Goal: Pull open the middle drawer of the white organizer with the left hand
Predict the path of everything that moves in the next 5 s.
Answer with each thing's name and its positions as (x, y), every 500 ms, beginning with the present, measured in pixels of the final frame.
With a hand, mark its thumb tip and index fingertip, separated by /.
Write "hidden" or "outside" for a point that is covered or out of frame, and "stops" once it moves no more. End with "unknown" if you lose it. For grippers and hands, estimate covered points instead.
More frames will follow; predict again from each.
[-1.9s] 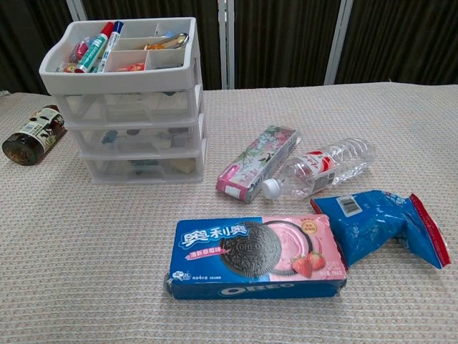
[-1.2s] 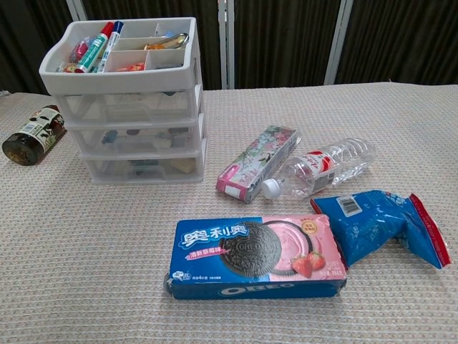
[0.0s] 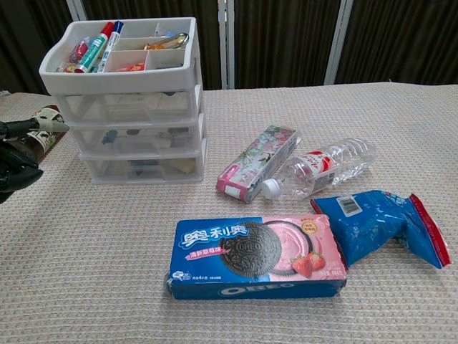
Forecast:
blue binder clip: (110, 137) (110, 137) (110, 137) (110, 137) (112, 136) (112, 139) (109, 146) stops
left robot hand: (1, 203)/(69, 128) (53, 203)/(114, 136) (80, 208)/(135, 142) (100, 212)/(151, 147) (114, 211)/(160, 149) (117, 214)/(164, 153) (104, 229)/(160, 170) (73, 218)/(133, 157) (44, 191)/(102, 138) (21, 172)/(87, 132) (18, 179)/(92, 144)

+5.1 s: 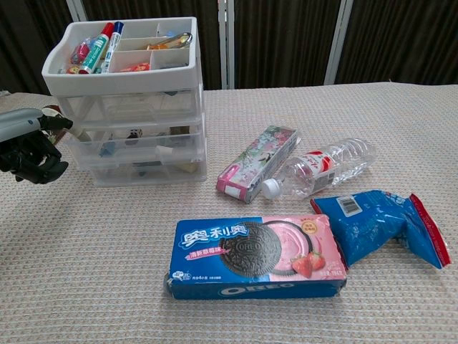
translucent plastic drawer: (136, 147) (134, 157) (131, 166) (129, 170) stops
blue binder clip: (107, 148) (102, 162) (98, 177) (96, 184) (96, 186) stops
left robot hand: (19, 181)/(93, 147) (12, 193)/(85, 168) (8, 213)/(77, 182) (6, 222)/(74, 189) (13, 222)/(77, 189) (32, 208)/(76, 171) (33, 175)/(65, 138) (54, 152)/(70, 123) (74, 172)/(94, 148) (87, 180)/(107, 157) (87, 185)/(103, 163)

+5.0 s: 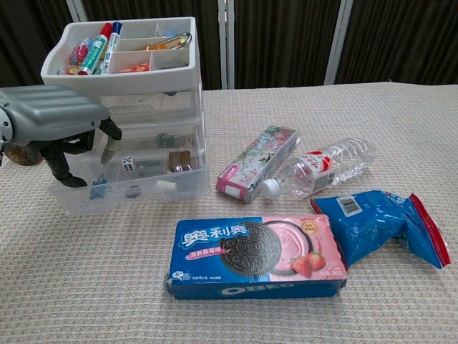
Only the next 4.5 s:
blue binder clip: (98, 188) (98, 188) (99, 189) (99, 189) (100, 189) (102, 187) (100, 179) (93, 162) (58, 144) (19, 164)
left robot hand: (87, 185)/(103, 163) (87, 190)/(106, 170) (91, 188)/(107, 174) (97, 187)/(108, 175) (100, 187)/(102, 180) (97, 185)/(97, 179) (94, 177)/(92, 174) (84, 159)/(82, 155) (48, 141)/(44, 136) (13, 159)/(10, 155)

